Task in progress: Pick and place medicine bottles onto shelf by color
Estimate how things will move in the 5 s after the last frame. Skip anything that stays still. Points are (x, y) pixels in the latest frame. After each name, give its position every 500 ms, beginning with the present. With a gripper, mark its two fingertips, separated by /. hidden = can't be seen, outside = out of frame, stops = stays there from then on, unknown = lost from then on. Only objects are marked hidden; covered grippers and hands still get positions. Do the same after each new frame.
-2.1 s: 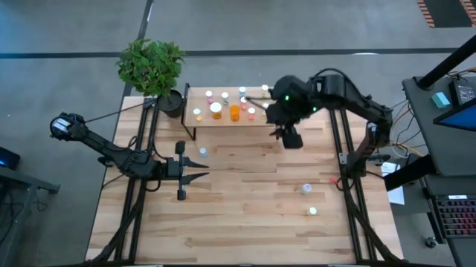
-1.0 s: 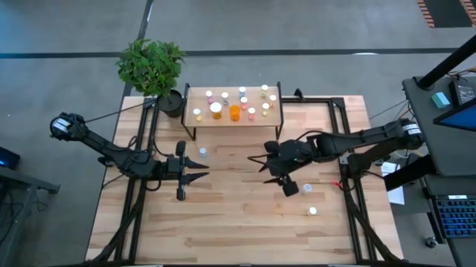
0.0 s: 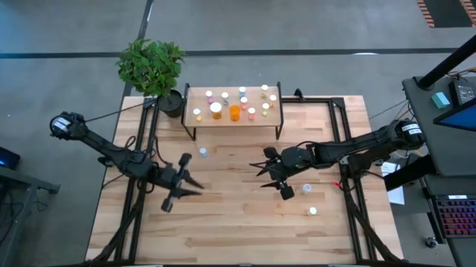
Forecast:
blue pill bottle with white cap: (203, 153) (203, 153) (203, 153) (203, 153) (203, 153) (203, 153) (203, 153) (203, 153) (205, 154) (207, 142) (200, 122)
robot's left gripper: (205, 189)/(203, 193) (208, 202)/(206, 205) (214, 198)/(213, 202) (204, 180)/(206, 182) (206, 170)/(208, 172) (202, 159)/(211, 167) (198, 152)/(209, 158) (199, 148)/(208, 152) (203, 150)/(207, 151) (208, 139)/(212, 140) (200, 118)/(204, 119)

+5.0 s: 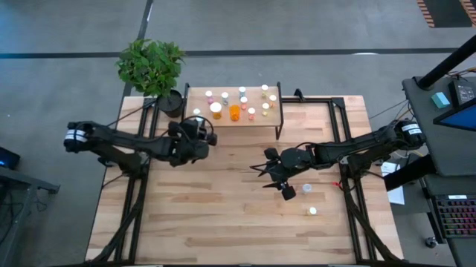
blue pill bottle with white cap: (200, 122) (198, 116) stops
yellow pill bottle with white cap: (198, 115) (197, 111) (196, 107) stops
robot's left gripper: (200, 118)/(204, 119) (196, 112)/(200, 113) (196, 111)/(200, 111) (196, 111)/(201, 111) (195, 111)/(203, 112) (194, 110)/(204, 112) (192, 107)/(201, 111) (213, 136)/(218, 145) (215, 150)/(218, 161) stops
robot's right gripper: (262, 186)/(258, 177) (262, 186)/(258, 177) (262, 186)/(258, 177) (262, 186)/(258, 177) (262, 186)/(258, 177) (262, 186)/(258, 177) (262, 186)/(258, 177) (279, 192)/(279, 185) (307, 194)/(312, 187) (305, 194)/(314, 185) (304, 191)/(310, 186)

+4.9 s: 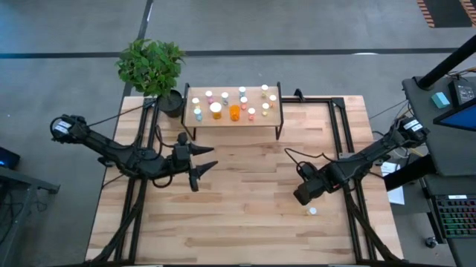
translucent white bottle: hidden hidden hidden (273, 220) hidden hidden (251, 188) (249, 185) (249, 184) (249, 182) (248, 180)
robot's left gripper: (215, 149)/(218, 161) (215, 150)/(218, 161) (216, 151)/(220, 163) (224, 161)/(227, 172) (230, 170)/(233, 181) (238, 195)/(238, 207) (241, 186)/(244, 197) (243, 184)/(246, 195) (245, 180)/(248, 188) stops
robot's right gripper: (304, 192)/(311, 186) (303, 192)/(306, 190) (305, 196)/(304, 191) (283, 223)/(278, 211) (276, 223)/(273, 213) (270, 208)/(268, 202) (252, 190)/(250, 185) (250, 186)/(248, 181) stops

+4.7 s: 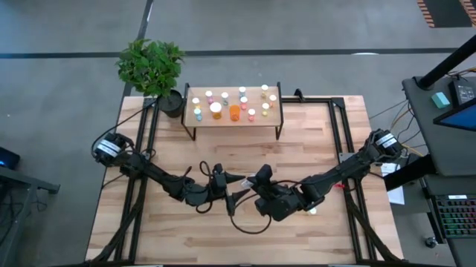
translucent white bottle: (248, 182) (247, 179) (245, 176) (246, 198) (246, 211) (246, 211) (246, 211) (255, 182) (263, 154) hidden hidden
robot's left gripper: (245, 177)/(250, 188) (246, 179)/(248, 185) (243, 174)/(245, 181) (246, 200)/(245, 209) (245, 208)/(244, 217) (245, 207)/(244, 216) (245, 207)/(244, 215) (246, 203)/(244, 217) (226, 172)/(227, 191) (209, 161)/(210, 180) (209, 161)/(210, 180)
robot's right gripper: (249, 184)/(248, 179) (250, 185)/(248, 178) (253, 186)/(252, 177) (265, 205)/(263, 193) (260, 216)/(258, 203) (251, 217)/(249, 204) (248, 216)/(247, 203) (248, 214)/(248, 206) (260, 160)/(263, 153) (279, 116)/(283, 111) (272, 122)/(274, 117)

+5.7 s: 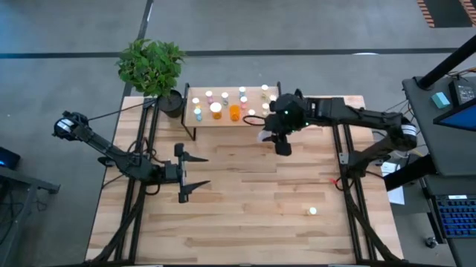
translucent white bottle: (266, 136) (269, 126) (273, 116) stops
robot's right gripper: (261, 139)/(261, 132) (270, 122)/(271, 117) (271, 118)/(272, 112) (273, 116)/(275, 111) (273, 114)/(277, 104) (278, 145)/(282, 136) (295, 205)/(301, 195) (307, 217)/(315, 209) (310, 217)/(317, 208) (310, 216)/(315, 209) (311, 216)/(315, 212)

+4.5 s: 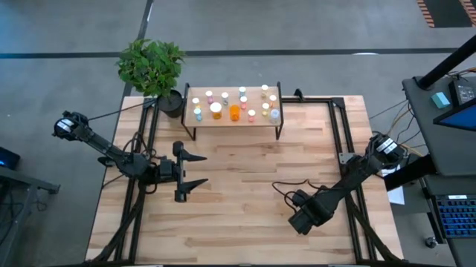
robot's right gripper: (310, 216)/(315, 209) (311, 216)/(315, 212) (289, 213)/(291, 208) (266, 161)/(267, 155) (270, 106)/(266, 102) (259, 96)/(256, 93) (259, 97)/(256, 94) (259, 112)/(259, 107) (266, 126)/(266, 120) (264, 123)/(264, 118) (264, 120)/(264, 115)

